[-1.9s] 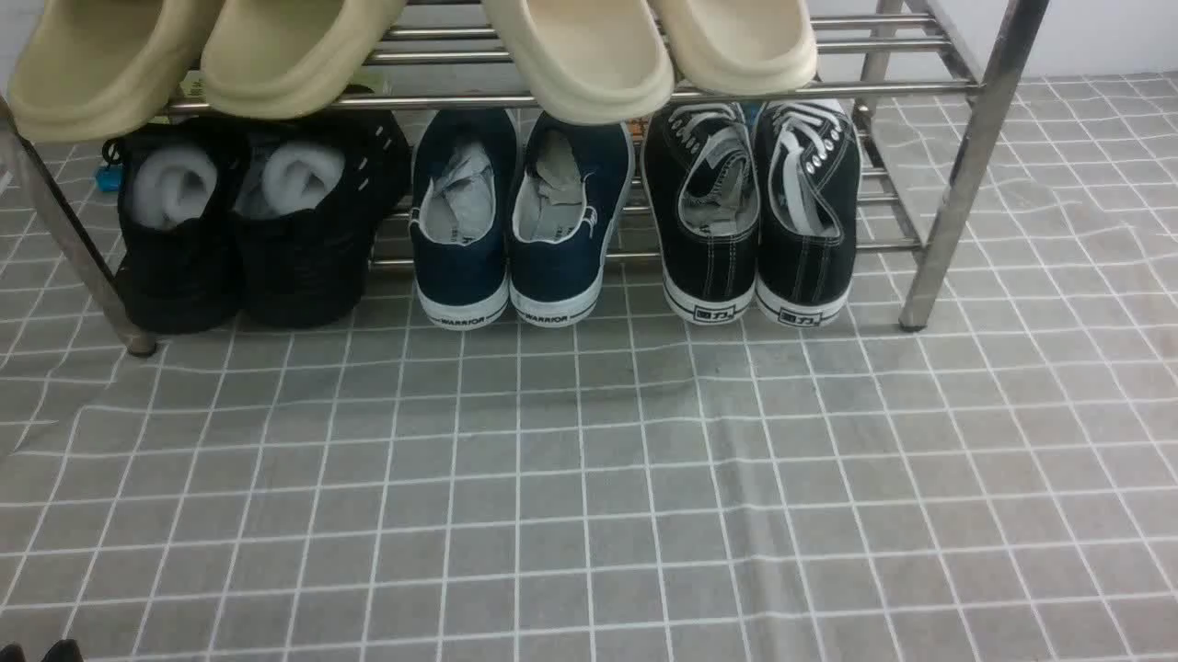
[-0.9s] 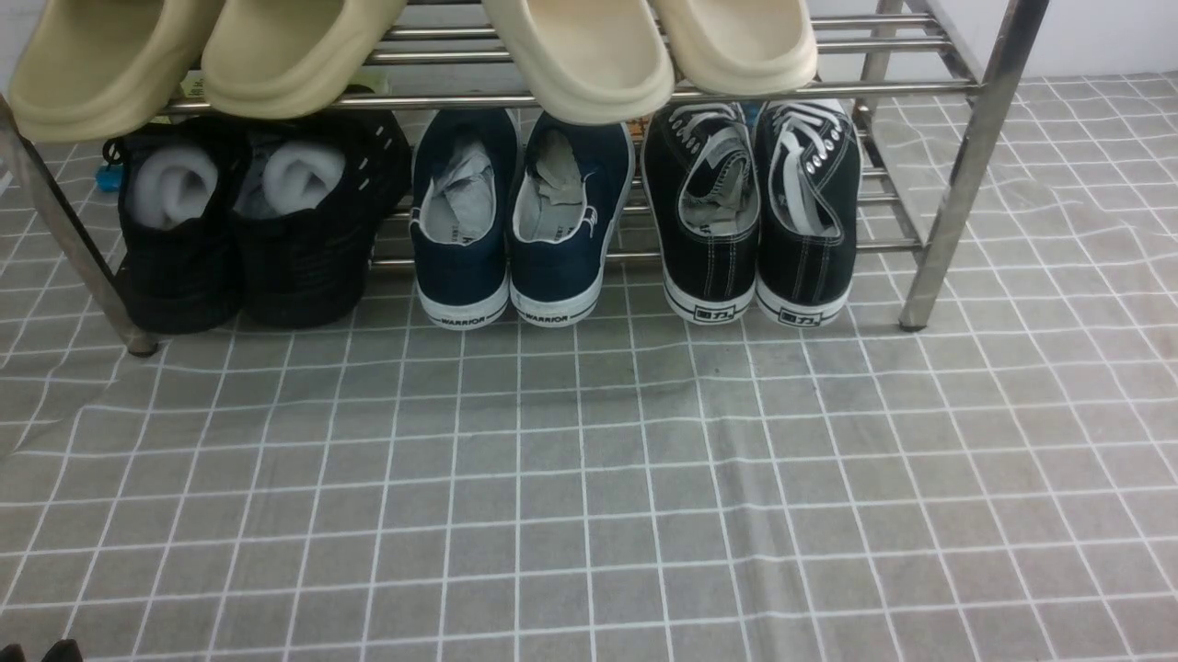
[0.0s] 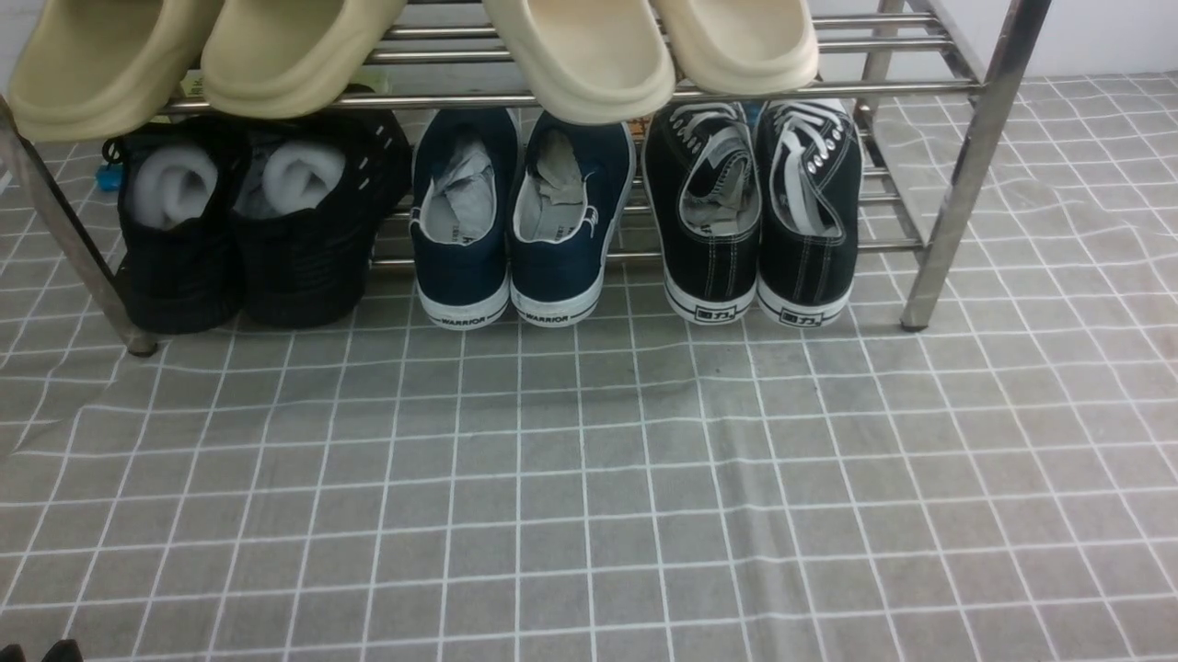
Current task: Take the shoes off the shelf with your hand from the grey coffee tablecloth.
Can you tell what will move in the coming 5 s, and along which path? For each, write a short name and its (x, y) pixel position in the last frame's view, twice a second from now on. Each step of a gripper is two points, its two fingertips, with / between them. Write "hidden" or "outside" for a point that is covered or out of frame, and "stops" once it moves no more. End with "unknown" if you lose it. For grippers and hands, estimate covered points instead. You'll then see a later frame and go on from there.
black canvas sneaker with white laces: (701, 210) (701, 210) (701, 210) (701, 210) (701, 210) (709, 228) (720, 250) (729, 281) (769, 476) (734, 473) (762, 447)
robot's right gripper: outside outside (911, 417)/(922, 412) (719, 248)/(766, 219) (680, 255)/(725, 222) (695, 244)/(698, 242) (707, 291)/(710, 289) (714, 319)/(717, 315) (748, 520)/(752, 516) (710, 512)/(715, 506) (733, 488)/(740, 482)

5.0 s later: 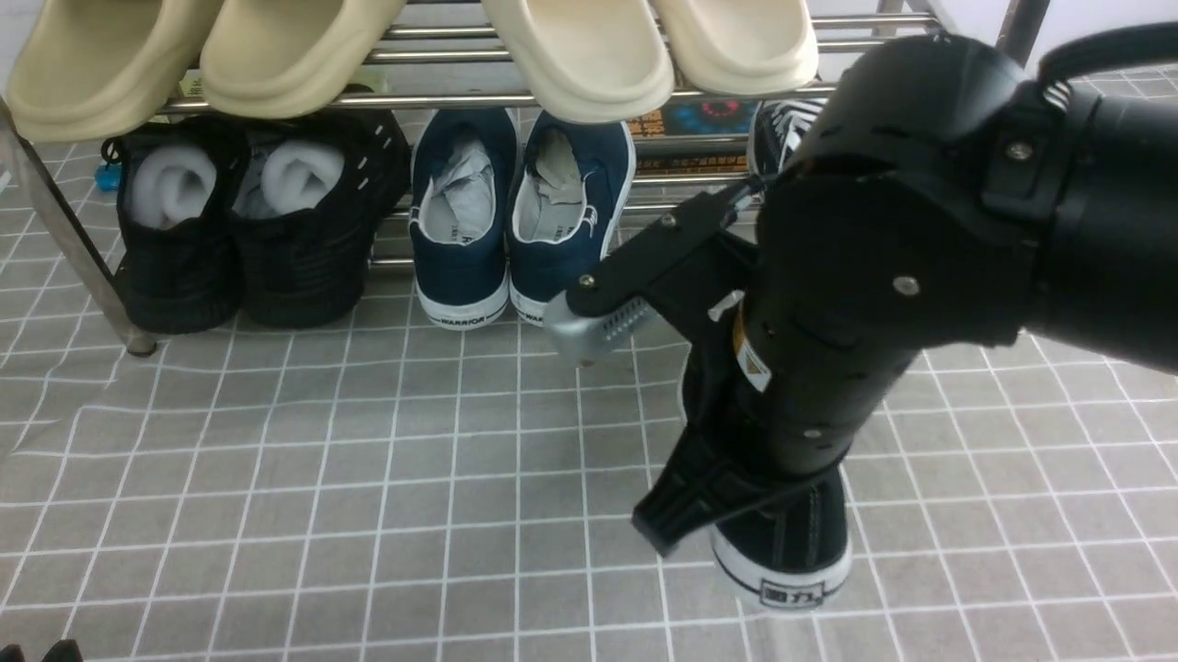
black canvas sneaker with white laces: (762, 447) (727, 417) (683, 421) (677, 443) stops
black canvas sneaker with white laces: (808, 208) (808, 208) (808, 208) (808, 208) (822, 223) (839, 241) (856, 259) (845, 428) (821, 399) (817, 412) (797, 440)
robot's right gripper: (733, 488)/(740, 482) (703, 464)/(710, 457) (655, 478)/(675, 456) (769, 283)/(773, 280) (786, 232)/(844, 205) (763, 258)/(810, 231) (830, 287)/(833, 285) (825, 485)/(828, 483) (812, 462)/(816, 460) (812, 495)/(815, 494) (764, 509)/(774, 508)

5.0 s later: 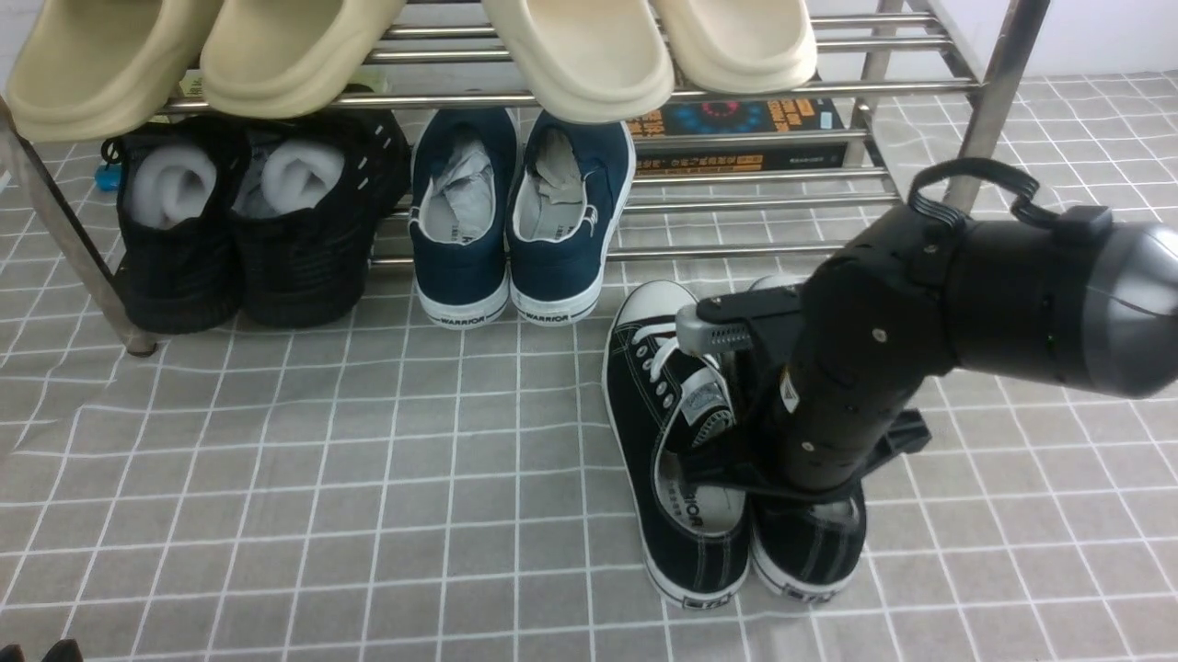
robot's right gripper: (764, 509)/(774, 508) (747, 519)/(800, 509) (853, 414)/(908, 392) (1142, 479)/(1142, 479) (1043, 449)/(1044, 449) (1041, 451)/(1043, 450) outside outside outside stops

